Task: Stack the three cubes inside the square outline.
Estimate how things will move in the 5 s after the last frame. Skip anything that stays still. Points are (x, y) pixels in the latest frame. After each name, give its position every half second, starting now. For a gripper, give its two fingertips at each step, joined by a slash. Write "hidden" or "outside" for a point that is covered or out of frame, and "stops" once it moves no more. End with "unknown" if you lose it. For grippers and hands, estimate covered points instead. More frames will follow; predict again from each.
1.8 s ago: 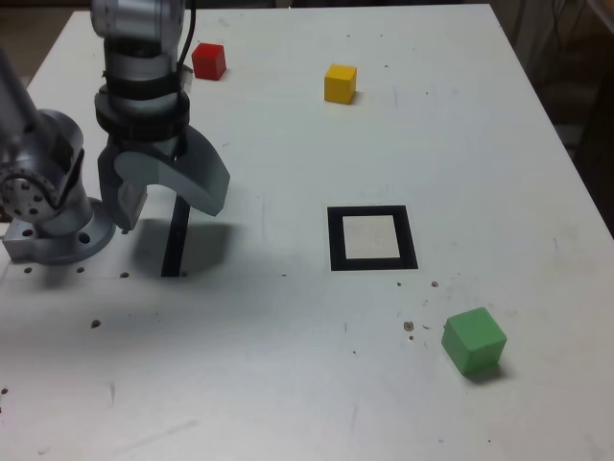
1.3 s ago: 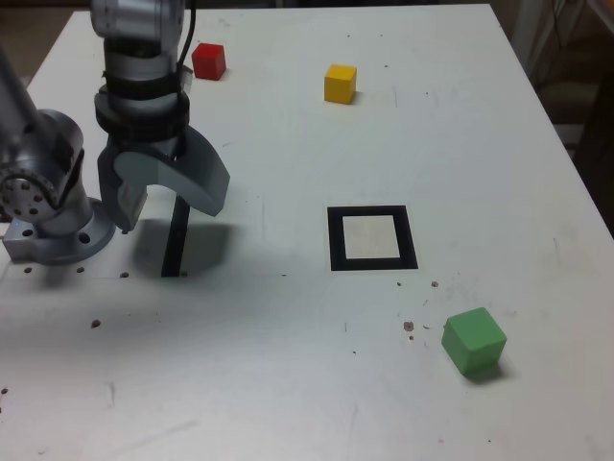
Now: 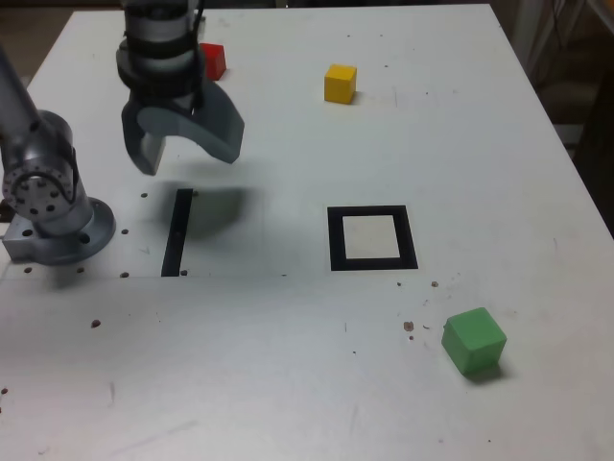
gripper: (236, 177)/(158, 164) (227, 154)/(151, 134) (234, 124)/(160, 105) (240, 88)/(170, 71) (245, 65)/(178, 51) (238, 48)/(174, 30) (234, 59)/(174, 36) (238, 71)/(181, 48) (237, 78)/(186, 57) (213, 70)/(190, 60) (212, 71)/(191, 62)

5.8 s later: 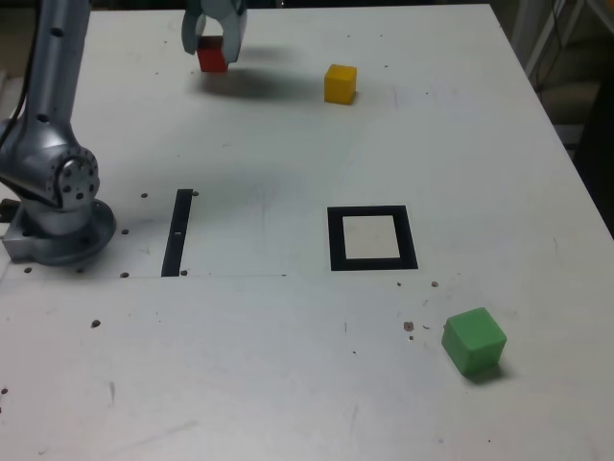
red cube: (213, 54) (226, 63) (232, 83) (258, 108) (293, 140) (334, 184) (352, 219) (359, 223) (367, 226) (371, 229) (371, 229)
gripper: (226, 62)/(204, 53) (242, 72)/(218, 64) (249, 92)/(222, 83) (268, 115)/(240, 105) (306, 150)/(276, 140) (348, 194)/(317, 184) (364, 227)/(335, 216) (375, 235)/(346, 225) (425, 244)/(349, 219) (415, 218)/(339, 196) (389, 165)/(316, 142)

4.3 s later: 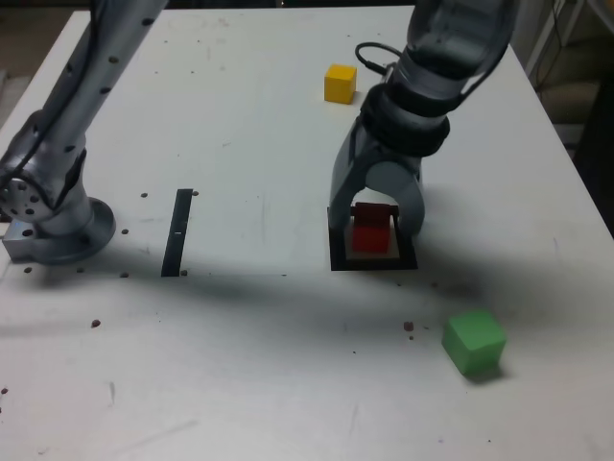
yellow cube: (341, 84) (341, 84) (341, 84) (341, 84) (341, 84) (341, 84) (340, 84) (337, 84) (339, 77) (348, 92) (358, 121)
gripper: (418, 242)/(343, 217) (401, 188)/(325, 167) (375, 135)/(306, 113) (361, 100)/(295, 78) (368, 86)/(308, 60) (371, 104)/(319, 79) (340, 99)/(319, 88) (345, 104)/(325, 94) (347, 102)/(327, 92) (357, 109)/(333, 99) (372, 153)/(345, 142)

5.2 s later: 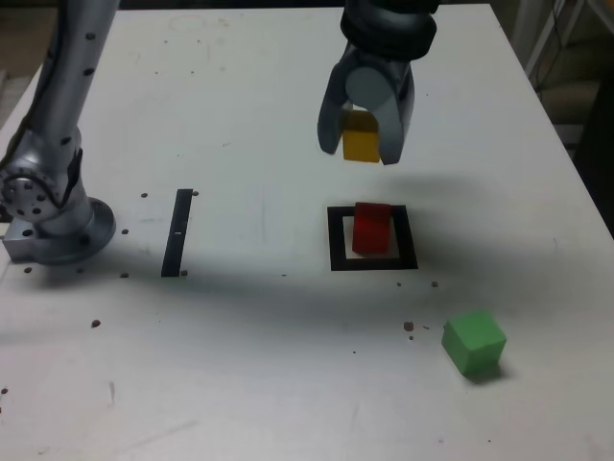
yellow cube: (362, 136) (363, 166) (375, 192) (373, 199) (371, 204) stops
gripper: (373, 163)/(345, 153) (372, 193)/(343, 185) (383, 218)/(354, 209) (389, 227)/(352, 216) (427, 243)/(345, 217) (431, 204)/(345, 185) (470, 164)/(376, 148) (525, 216)/(424, 186) (521, 279)/(429, 224) (504, 319)/(435, 241) (522, 372)/(456, 285)

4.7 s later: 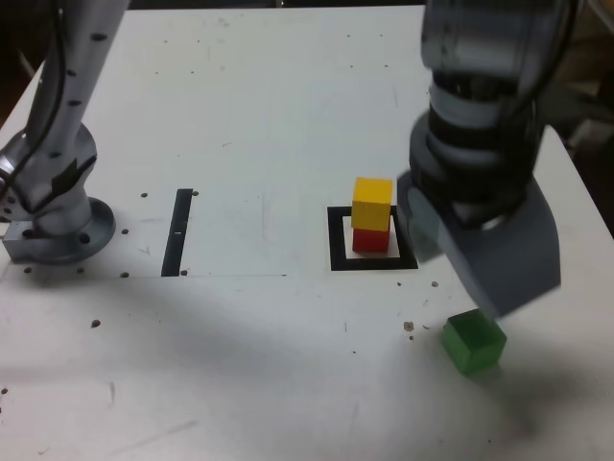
green cube: (474, 341) (474, 341) (474, 341) (479, 347) (449, 279) (419, 211) (386, 181) (371, 161) (372, 171) (376, 176) (377, 176)
gripper: (512, 335)/(444, 254) (519, 386)/(457, 298) (493, 390)/(448, 324) (480, 373)/(462, 348) (474, 368)/(457, 344) (436, 262)/(418, 241) (395, 206)/(371, 191) (382, 182)/(356, 175) (377, 196)/(351, 190) (442, 208)/(352, 188) (436, 187)/(345, 172)

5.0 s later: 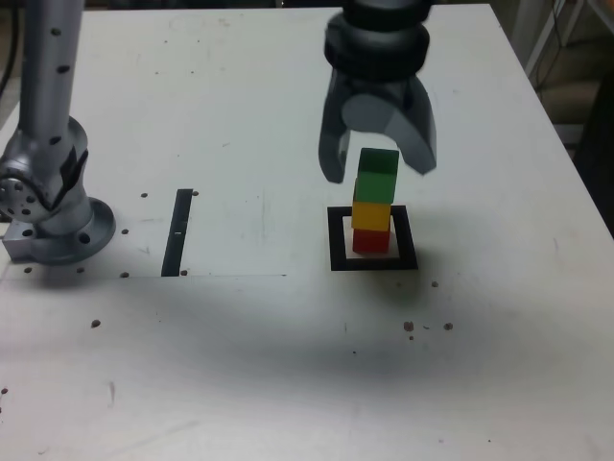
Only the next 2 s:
gripper: (436, 187)/(345, 172) (389, 146)/(296, 137) (295, 171)/(207, 159) (233, 204)/(148, 192) (224, 223)/(140, 210)

